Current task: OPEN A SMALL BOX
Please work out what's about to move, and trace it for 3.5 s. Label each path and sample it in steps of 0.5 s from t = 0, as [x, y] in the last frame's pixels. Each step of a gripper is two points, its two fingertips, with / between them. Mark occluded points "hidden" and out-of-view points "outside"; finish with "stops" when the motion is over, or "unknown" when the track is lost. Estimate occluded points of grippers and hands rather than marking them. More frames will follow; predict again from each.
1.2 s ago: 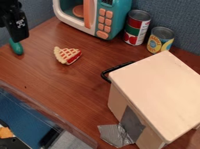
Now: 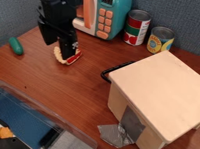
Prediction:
wooden drawer with red front and black handle: [146, 98] [146, 98] [146, 98] [146, 98] [146, 98] [146, 98] [139, 88] [129, 76]
black robot gripper: [68, 58]/[51, 43] [85, 67]/[67, 52] [98, 66]/[82, 51] [108, 69]/[93, 56] [116, 77]/[102, 64] [116, 79]/[106, 71] [108, 69]/[101, 64] [100, 57]/[93, 52]

